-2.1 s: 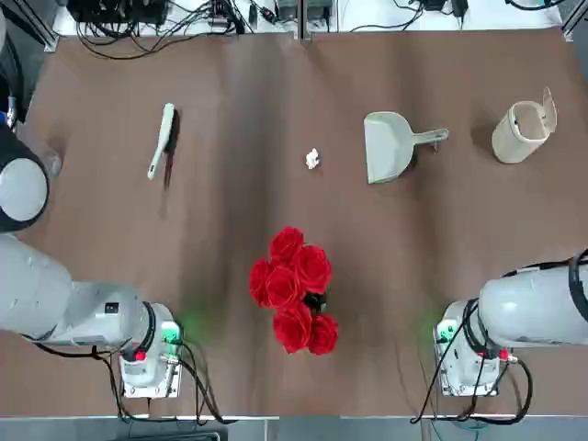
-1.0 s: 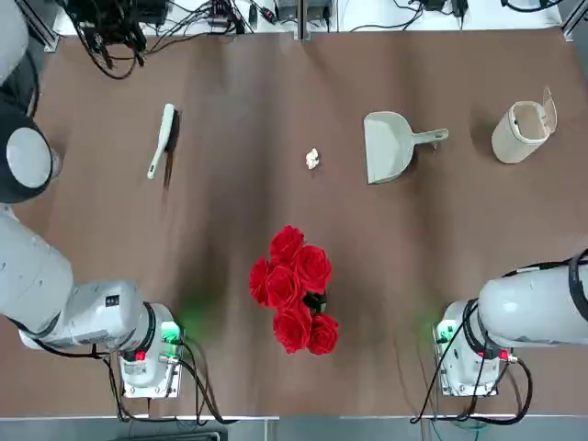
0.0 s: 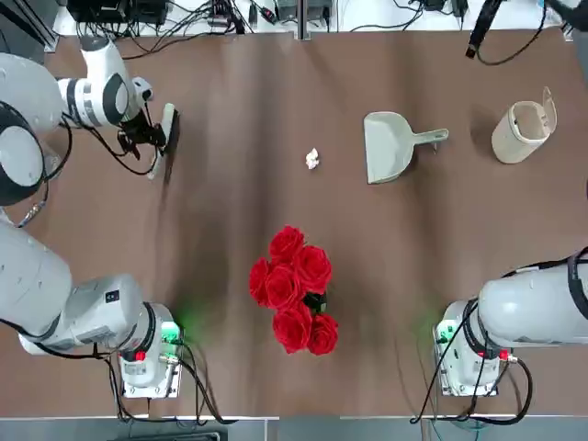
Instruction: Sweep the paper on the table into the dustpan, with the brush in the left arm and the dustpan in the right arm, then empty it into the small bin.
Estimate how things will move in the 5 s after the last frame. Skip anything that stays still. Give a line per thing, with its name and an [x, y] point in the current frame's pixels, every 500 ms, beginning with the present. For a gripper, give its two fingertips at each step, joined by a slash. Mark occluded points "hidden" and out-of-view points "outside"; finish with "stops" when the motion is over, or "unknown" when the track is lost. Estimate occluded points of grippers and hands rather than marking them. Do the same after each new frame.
pale hand brush with black bristles: [165, 138] [165, 138] [164, 138] [158, 137] [162, 130] [196, 125] [236, 140] [271, 158] [284, 168] [290, 173] [298, 179]
pale green dustpan: [396, 146] [396, 146] [396, 146] [396, 146] [396, 146] [396, 146] [396, 145] [391, 141] [379, 138] [367, 143] [360, 147]
left gripper: [138, 159]/[164, 154] [141, 166]/[162, 164] [148, 167]/[159, 165] [150, 165]/[157, 164] [152, 158]/[160, 157] [183, 153]/[192, 153] [225, 169]/[234, 168] [260, 187]/[270, 186] [274, 196]/[283, 196] [280, 201]/[289, 201] [288, 206]/[297, 206]
right gripper: [469, 57]/[470, 31] [458, 96]/[457, 66] [445, 129]/[443, 103] [434, 145]/[433, 129] [433, 146]/[432, 134] [432, 146]/[431, 134] [431, 144]/[430, 133] [427, 136]/[426, 125] [415, 129]/[413, 119] [399, 135]/[398, 125] [391, 140]/[389, 130]

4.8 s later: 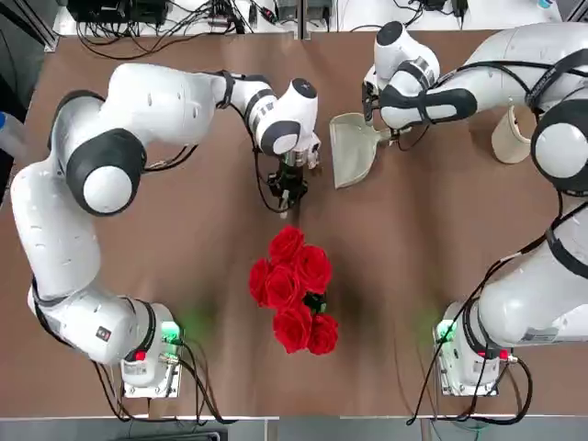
pale hand brush with black bristles: [293, 177] [306, 181] [319, 184] [328, 179] [336, 174] [334, 166] [307, 148] [253, 125] [199, 121] [174, 135] [178, 145]
pale green dustpan: [361, 147] [358, 148] [355, 149] [352, 149] [349, 150] [348, 150] [347, 149] [349, 146] [353, 140] [364, 117] [389, 78]
crumpled white paper: [312, 159] hidden hidden hidden hidden hidden [331, 152] [334, 149] [339, 143] [351, 120] [375, 79]
left gripper: [283, 205]/[292, 205] [296, 209]/[305, 209] [309, 212]/[318, 212] [317, 206]/[326, 206] [325, 200]/[334, 200] [322, 193]/[332, 193] [296, 176]/[305, 176] [244, 153]/[254, 152] [191, 149]/[200, 148] [164, 164]/[173, 164] [164, 171]/[174, 170]
right gripper: [392, 140]/[390, 130] [389, 141]/[387, 131] [386, 143]/[384, 133] [383, 144]/[381, 134] [380, 145]/[378, 135] [379, 145]/[377, 135] [378, 143]/[376, 133] [380, 139]/[379, 129] [386, 132]/[384, 122] [400, 114]/[399, 104] [426, 86]/[427, 75]

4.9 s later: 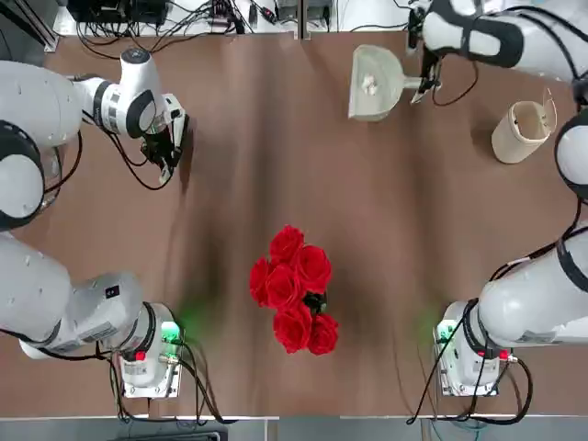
pale green dustpan: [384, 84] [410, 55] [435, 27] [458, 15] [474, 18] [485, 26] [497, 34] [499, 53] [508, 67] [513, 74] [509, 85]
crumpled white paper: [369, 85] [400, 53] [431, 21] hidden hidden hidden hidden hidden hidden [530, 107] [526, 121]
left gripper: [164, 172]/[174, 171] [162, 169]/[177, 168] [159, 166]/[180, 166] [147, 133]/[175, 133] outside outside outside outside outside outside outside
right gripper: [422, 90]/[423, 79] [442, 71]/[444, 60] [462, 51]/[466, 42] [471, 40]/[479, 34] [471, 37]/[481, 36] [470, 37]/[479, 40] [469, 36]/[478, 43] [476, 48]/[484, 56] [485, 56]/[489, 69] [492, 61]/[494, 76] [503, 68]/[500, 85]

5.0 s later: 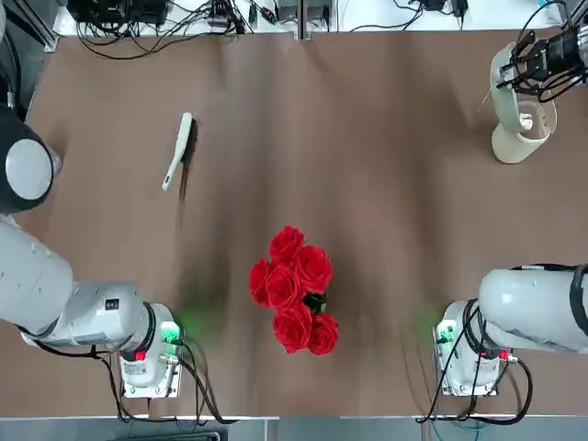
pale green dustpan: [509, 85] [513, 80] [518, 79] [524, 77] [527, 76] [526, 75] [490, 45] [451, 36] [420, 49] [393, 71] [385, 100]
right gripper: [503, 68]/[500, 85] [515, 56]/[511, 74] [524, 49]/[519, 66] [533, 43]/[527, 59] [537, 39]/[530, 56] [533, 40]/[526, 60] [488, 48]/[497, 55] [464, 58]/[476, 57] [443, 76]/[451, 69] [426, 94]/[430, 83] [422, 113]/[423, 101]

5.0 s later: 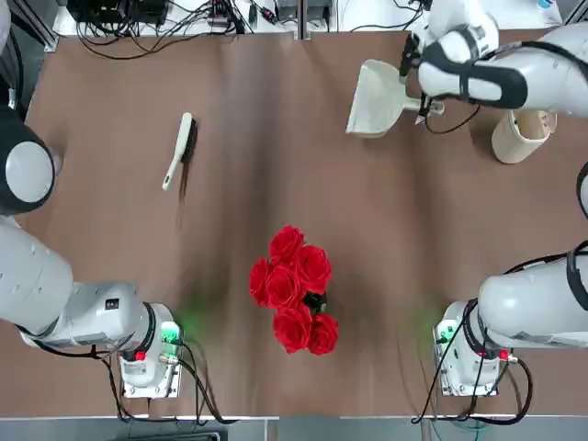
pale green dustpan: [385, 100] [381, 139] [381, 147] [383, 153] [388, 151] stops
right gripper: [422, 113]/[423, 101] [419, 131]/[417, 120] [418, 141]/[416, 130] [419, 147]/[417, 136] [425, 146]/[423, 134] [426, 148]/[424, 130] [434, 134]/[431, 111] [452, 97]/[450, 71] [475, 49]/[475, 20] outside outside

